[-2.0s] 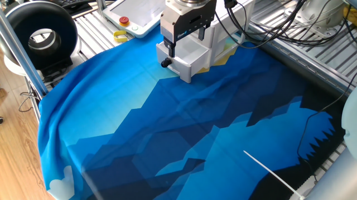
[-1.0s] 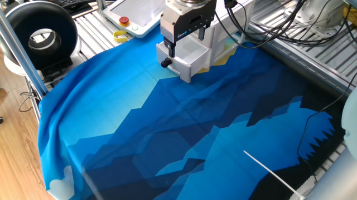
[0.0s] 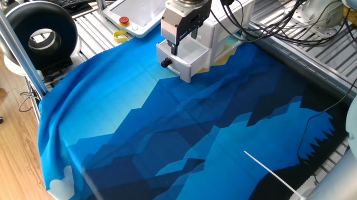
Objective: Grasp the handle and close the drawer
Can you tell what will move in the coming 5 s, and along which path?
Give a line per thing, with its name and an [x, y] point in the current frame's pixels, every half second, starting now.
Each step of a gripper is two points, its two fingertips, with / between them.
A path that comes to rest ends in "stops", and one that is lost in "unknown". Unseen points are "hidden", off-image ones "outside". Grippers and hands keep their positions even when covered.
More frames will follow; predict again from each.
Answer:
gripper: [184, 45]/[185, 44] [183, 45]/[185, 43] [183, 45]/[185, 43] [183, 45]/[184, 43] [183, 45]/[184, 43] [182, 44]/[184, 43] [179, 42]/[180, 41] [173, 35]/[174, 34] [169, 27]/[170, 26] [169, 18]/[169, 17] [172, 22]/[172, 19]

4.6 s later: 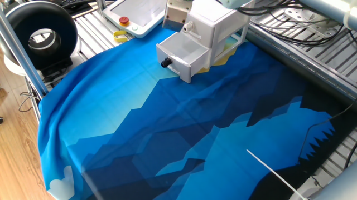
gripper: [168, 18]/[169, 16] [172, 24]/[172, 22] [171, 38]/[171, 36] [175, 48]/[174, 46] [172, 51]/[171, 49] [170, 49]/[169, 47] [168, 47]/[167, 45] [167, 51]/[166, 49] stops

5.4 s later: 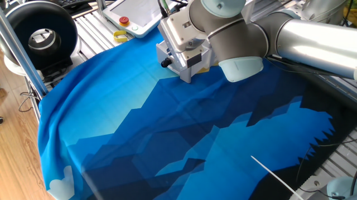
gripper: [169, 50]/[168, 48] [169, 50]/[168, 48] [168, 50]/[167, 48] [170, 52]/[168, 50] [175, 61]/[173, 59] [178, 64]/[177, 62] [179, 65]/[177, 63] [173, 59]/[172, 57] [168, 56]/[167, 54] [167, 55]/[166, 53] [168, 58]/[165, 52]

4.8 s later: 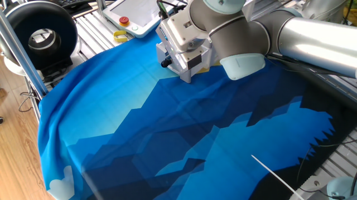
gripper: [167, 54]/[166, 52] [170, 61]/[162, 49] [168, 61]/[161, 50] [165, 60]/[158, 49] [163, 59]/[156, 48] [163, 62]/[156, 51] [161, 60]/[157, 55] [160, 60]/[157, 55] [160, 61]/[157, 55] [159, 58]/[158, 56] [161, 59]/[159, 57]

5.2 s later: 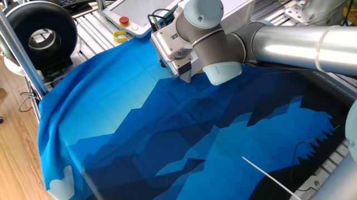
gripper: [162, 61]/[161, 59] [164, 61]/[163, 59] [164, 61]/[163, 60] [164, 61]/[163, 59] [164, 61]/[163, 59] [163, 60]/[162, 58] [163, 63]/[162, 62] [168, 67]/[161, 57] stops

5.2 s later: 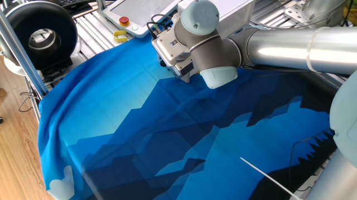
white plastic drawer with black knob: [182, 56] [182, 56] [182, 56] [182, 56] [182, 56] [182, 55] [183, 54] [185, 53] [188, 52] [192, 50] [196, 48]
gripper: [168, 66]/[160, 56] [169, 69]/[158, 54] [165, 68]/[156, 55] [164, 65]/[157, 54] [163, 61]/[162, 59] [163, 60]/[162, 59] [164, 59]/[163, 58] [165, 58]/[164, 56] [169, 57]/[168, 55] [173, 55]/[172, 53] [177, 52]/[176, 50]

